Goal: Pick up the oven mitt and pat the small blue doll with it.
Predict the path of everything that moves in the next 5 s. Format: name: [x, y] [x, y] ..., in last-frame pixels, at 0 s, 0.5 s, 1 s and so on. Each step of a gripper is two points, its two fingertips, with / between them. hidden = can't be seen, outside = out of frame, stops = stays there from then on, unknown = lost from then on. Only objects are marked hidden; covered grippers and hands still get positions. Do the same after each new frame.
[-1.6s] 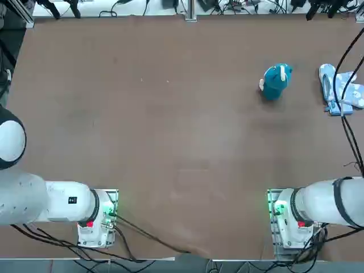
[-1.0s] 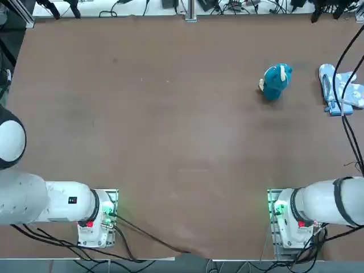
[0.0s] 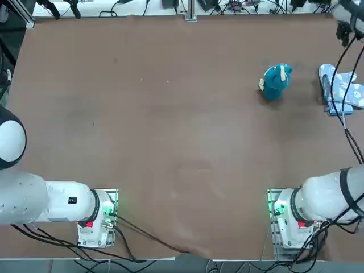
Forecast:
light blue patterned oven mitt: [348, 91] [348, 91] [348, 91] [348, 91] [348, 91] [348, 91] [349, 92] [347, 89] [345, 82] [332, 78] [319, 74]
right gripper: [345, 46]/[362, 42] [336, 60]/[354, 56] [328, 74]/[347, 70] [325, 81]/[344, 77] [324, 85]/[343, 82] [328, 86]/[341, 84] [331, 86]/[338, 85] [336, 80]/[340, 80] [342, 68]/[346, 68] [332, 64]/[336, 63] [321, 59]/[325, 59]

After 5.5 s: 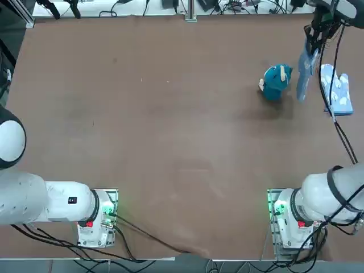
light blue patterned oven mitt: [306, 69] [296, 60] [302, 50] [307, 51] [302, 56] [298, 52] [306, 50] [307, 56] [308, 60] [323, 60] [338, 60]
right gripper: [311, 54]/[314, 54] [304, 44]/[308, 44] [309, 34]/[313, 35] [313, 34]/[317, 35] [307, 38]/[311, 39] [304, 35]/[309, 36] [312, 33]/[316, 34] [312, 39]/[317, 39] [314, 42]/[319, 42] [329, 41]/[334, 42] [344, 41]/[348, 41]

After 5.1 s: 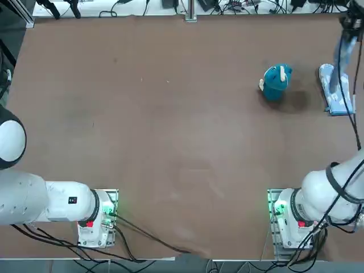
light blue patterned oven mitt: [341, 60] [350, 69] [358, 78] [357, 85] [347, 88] [340, 88] stops
right gripper: [348, 41]/[352, 41] [353, 55]/[357, 55] [358, 69]/[361, 68] [351, 78]/[354, 78] [335, 83]/[340, 82] [322, 81]/[334, 77] [319, 61]/[337, 55] [322, 22]/[342, 18] outside outside [311, 9]/[332, 7]

